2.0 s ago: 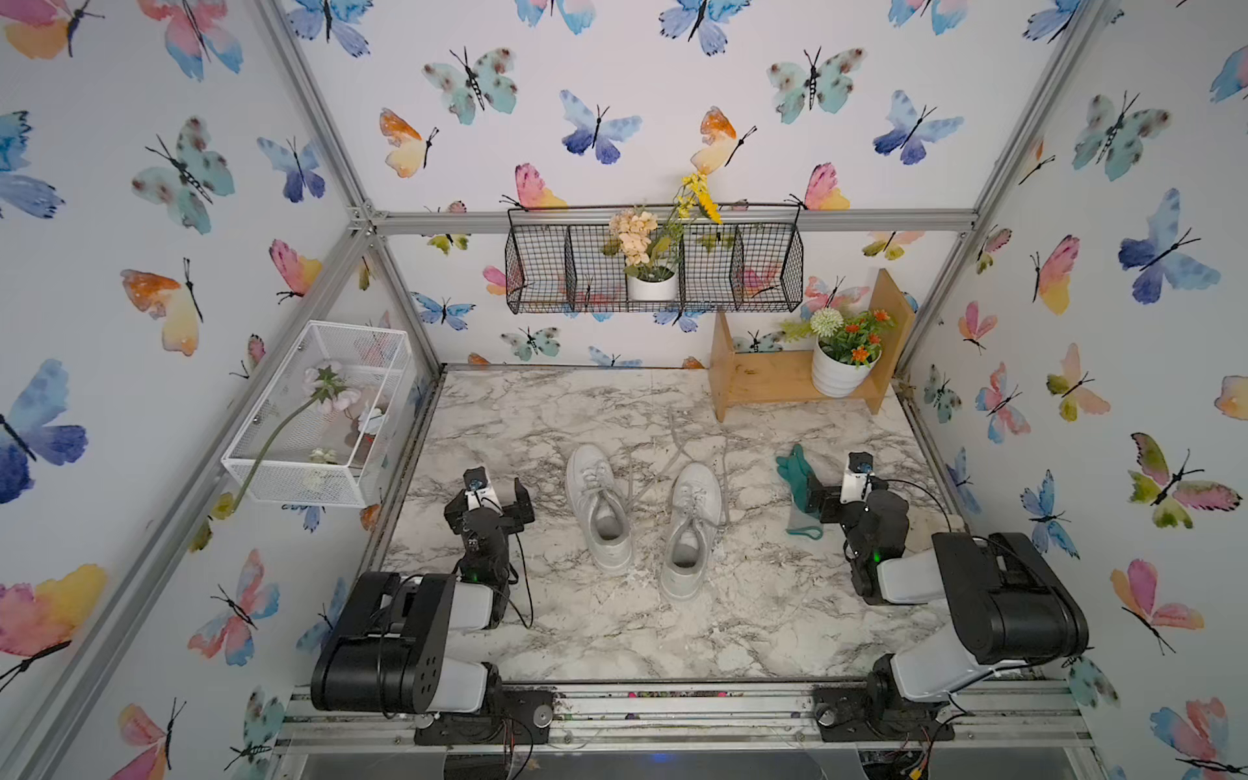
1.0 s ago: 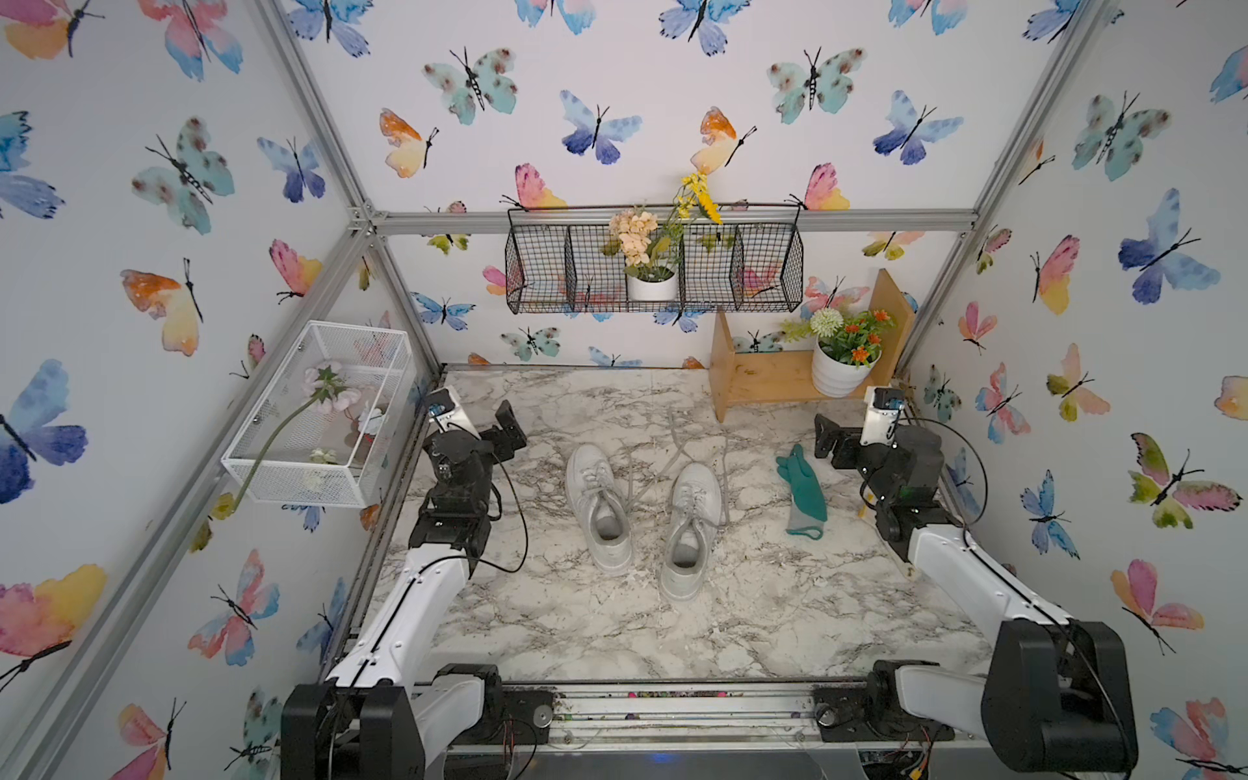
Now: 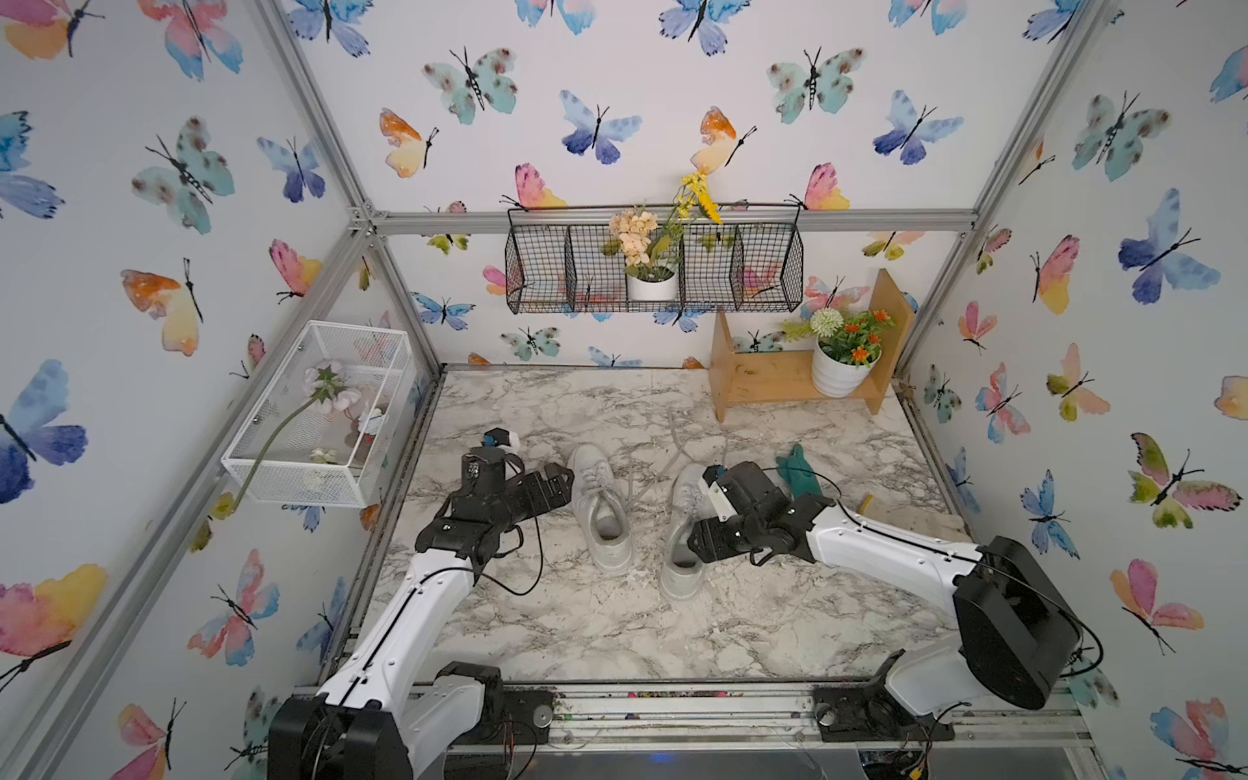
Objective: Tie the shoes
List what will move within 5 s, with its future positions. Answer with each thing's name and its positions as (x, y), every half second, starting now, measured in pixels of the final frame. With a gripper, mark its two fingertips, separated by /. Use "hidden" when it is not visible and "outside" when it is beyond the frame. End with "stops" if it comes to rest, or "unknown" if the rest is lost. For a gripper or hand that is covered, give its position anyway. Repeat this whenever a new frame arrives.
light grey lace-up sneaker: (690, 528) (700, 527) (710, 530) (710, 530) (710, 530) (710, 530) (710, 530) (711, 549) stops
right gripper: (688, 544)/(704, 554) (713, 545)/(726, 549) (718, 532)/(730, 540) (687, 457)/(700, 480) (682, 440)/(693, 457) (686, 448)/(696, 462) (685, 457)/(696, 467) (697, 469)/(709, 480) (695, 456)/(707, 471) (687, 458)/(698, 471) (679, 466)/(688, 476)

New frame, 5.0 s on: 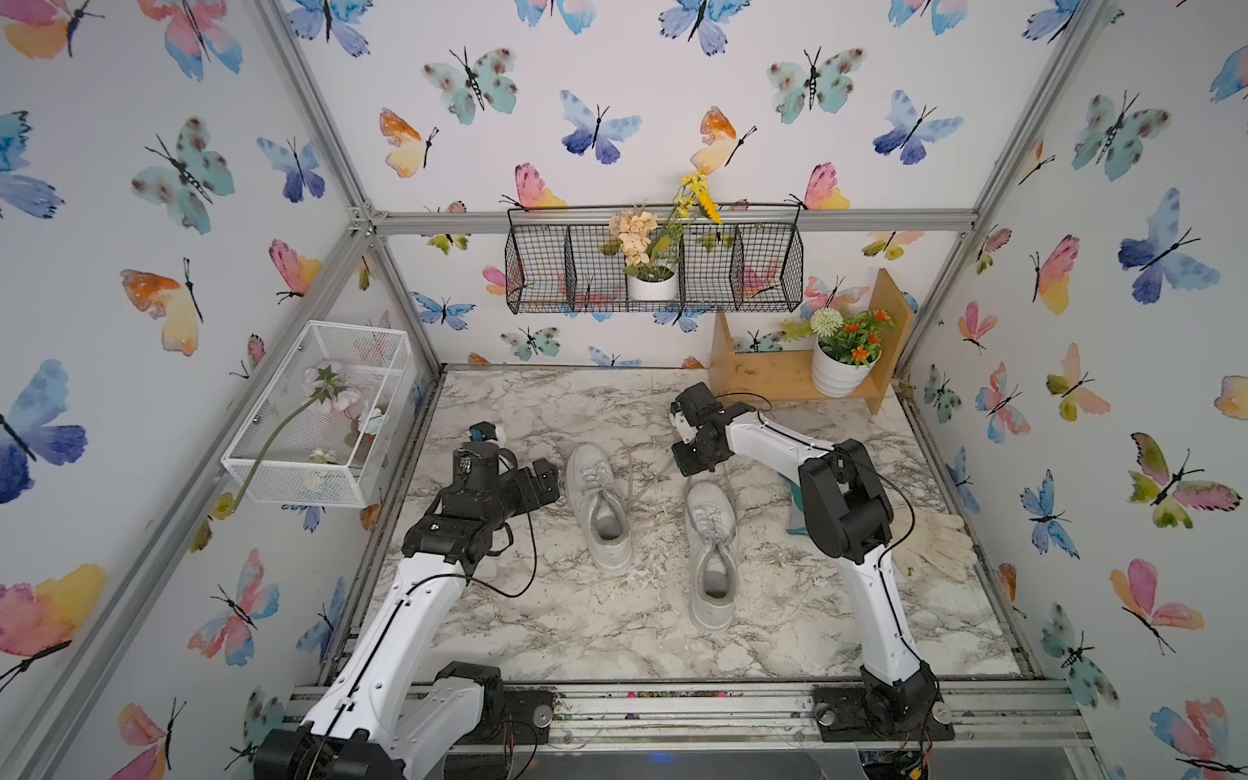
left gripper: (538, 460)/(558, 468) (564, 456)/(587, 460) (649, 470)/(669, 478) (689, 444)/(701, 451) (701, 434)/(709, 440) (686, 450)/(690, 454) (685, 456)/(687, 460) (688, 456)/(690, 460) (689, 457)/(691, 461) (692, 462)/(694, 465) (701, 468)/(703, 472)
right gripper: (679, 466)/(688, 476) (686, 413)/(692, 419) (683, 409)/(686, 413) (688, 410)/(692, 414) (691, 412)/(695, 416) (728, 424)/(736, 434) (744, 452)/(754, 466) (730, 476)/(738, 488) (714, 476)/(722, 485) (728, 477)/(734, 481) (740, 434)/(744, 439)

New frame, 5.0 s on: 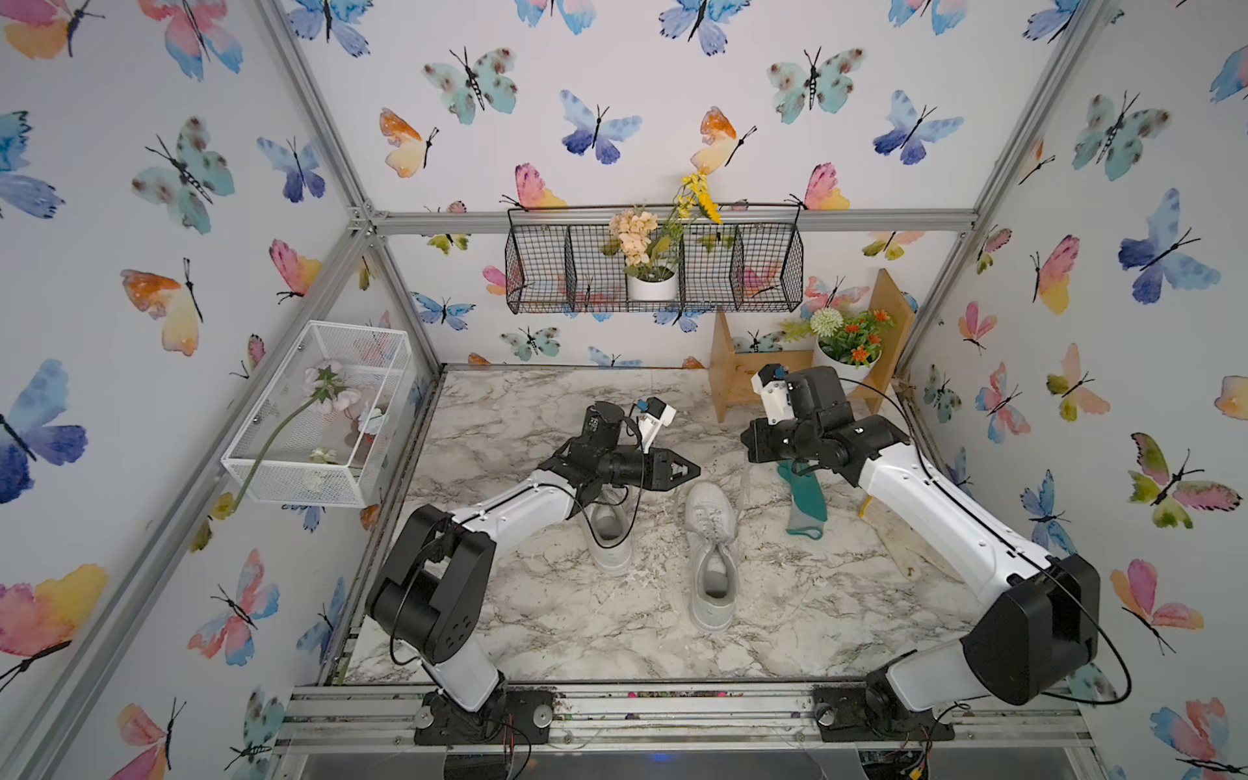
left gripper: (700, 468)/(702, 472) (712, 474)/(714, 478) (726, 473)/(728, 477) (739, 470)/(741, 474) (745, 469)/(747, 473) (739, 474)/(741, 478) (732, 479)/(734, 483) (717, 474)/(719, 478) stops
right gripper: (741, 435)/(745, 441) (732, 415)/(734, 421) (727, 409)/(730, 414) (725, 409)/(728, 413) (722, 409)/(725, 413) (716, 407)/(719, 412) (708, 408)/(710, 413) (680, 440)/(684, 446) (713, 461)/(721, 469) (703, 491)/(719, 475) (699, 499)/(715, 482)

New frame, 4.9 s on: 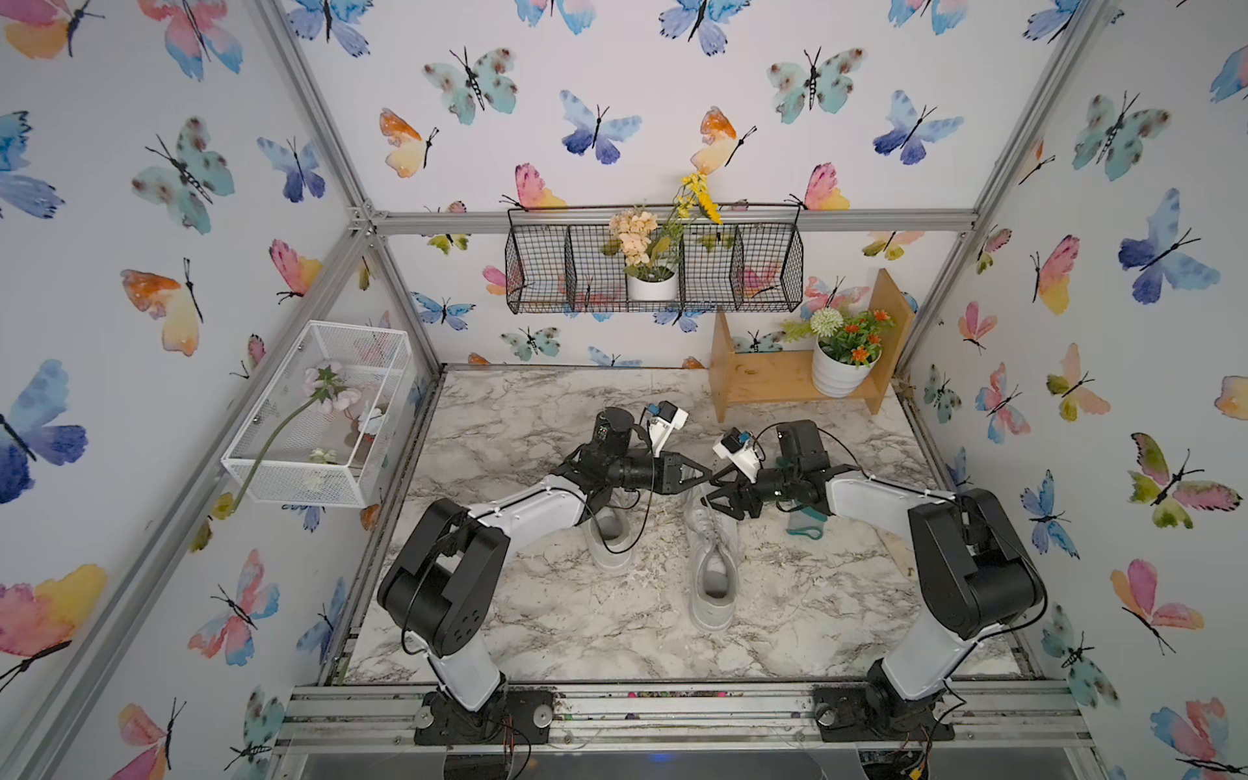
left gripper: (712, 472)/(714, 476) (712, 472)/(714, 476) (714, 470)/(716, 474) (724, 469)/(725, 473) (739, 475)/(739, 479) (744, 482)/(744, 486) (742, 476)/(740, 487) (740, 474)/(736, 487) (736, 480)/(734, 486) (714, 491)/(714, 495) (704, 487)/(704, 491)
right gripper: (700, 499)/(716, 482) (692, 499)/(708, 484) (692, 491)/(703, 485) (717, 472)/(722, 475) (746, 461)/(750, 465) (747, 467)/(751, 471) (740, 482)/(744, 486) (735, 494)/(739, 498) (727, 511)/(732, 516) (730, 519)/(736, 525) (741, 513)/(749, 520)

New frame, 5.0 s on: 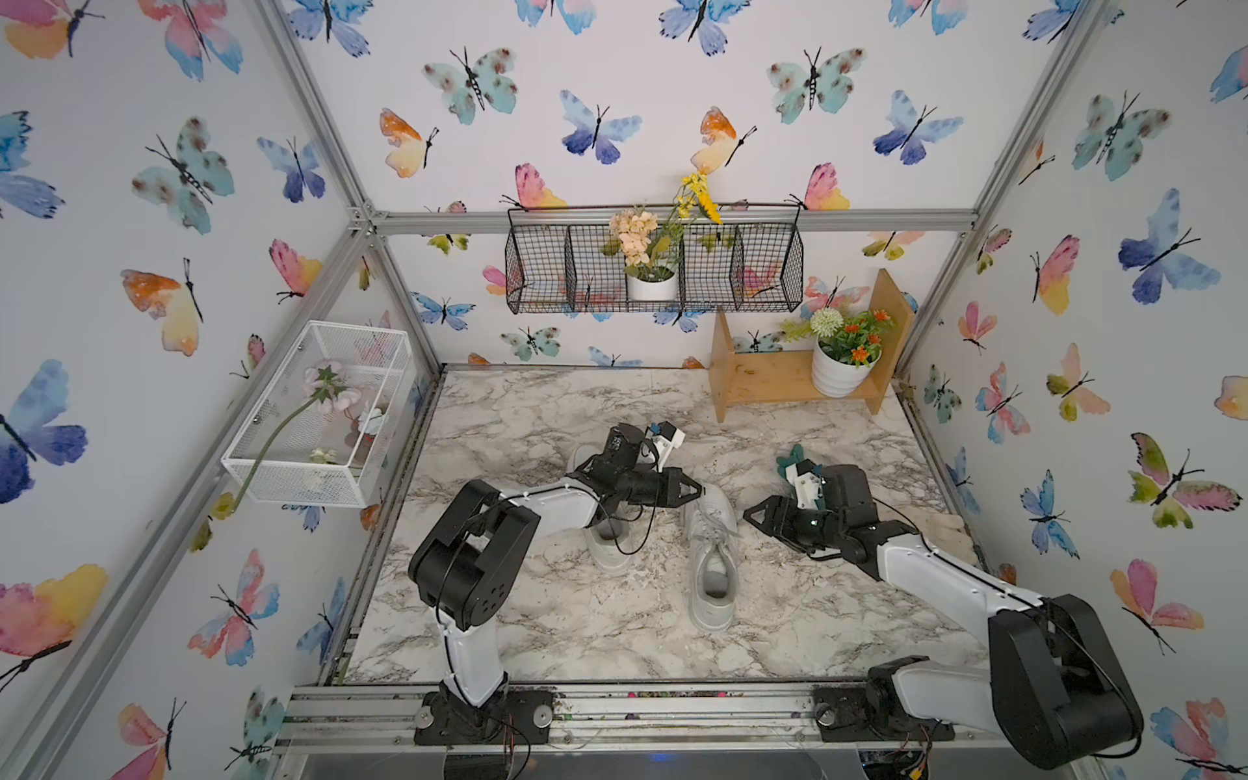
left gripper: (704, 487)/(704, 491) (704, 486)/(704, 490) (704, 486)/(704, 489) (704, 486)/(704, 489) (702, 489)/(702, 495) (718, 513)/(718, 517) (709, 506)/(710, 511) (696, 503)/(696, 509) (682, 508)/(678, 514) (684, 512)/(677, 519) (692, 515)/(684, 523)
right gripper: (741, 513)/(749, 519) (741, 520)/(749, 539) (740, 525)/(746, 550) (735, 525)/(740, 543) (751, 506)/(755, 513) (802, 487)/(806, 493) (824, 484)/(827, 489) stops

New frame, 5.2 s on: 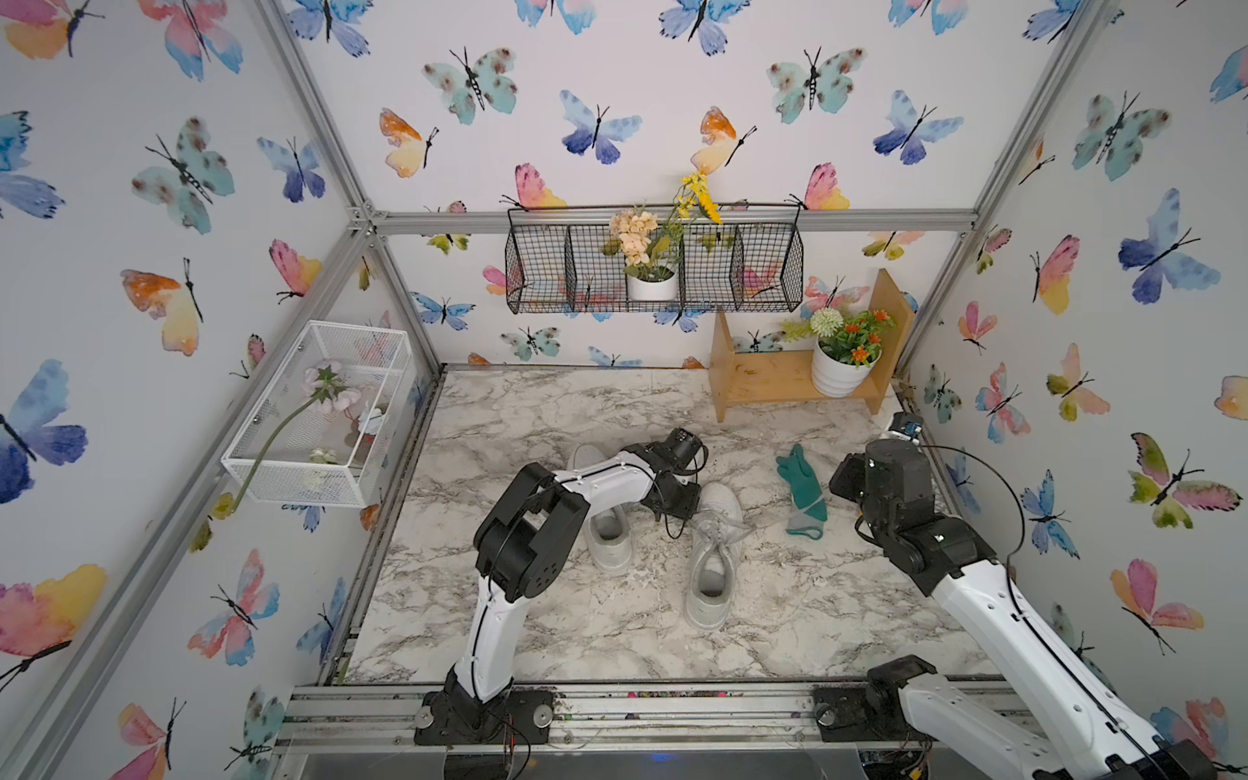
left gripper: (696, 515)/(688, 523) (692, 517)/(688, 521) (667, 495)/(663, 499) (667, 497)/(663, 501) (679, 503)/(673, 507) (681, 497)/(677, 501) (632, 462)/(628, 466) (590, 474)/(586, 477) (553, 484)/(549, 486) (550, 475)/(548, 483) (581, 423)/(585, 458)
right gripper: (829, 484)/(833, 487) (825, 484)/(829, 487) (829, 470)/(833, 474) (833, 470)/(837, 474) (831, 470)/(835, 474) (827, 470)/(831, 474) (848, 460)/(852, 464) (886, 489)/(890, 493) (916, 513)/(920, 517) (908, 499)/(912, 508) (891, 437)/(893, 464)

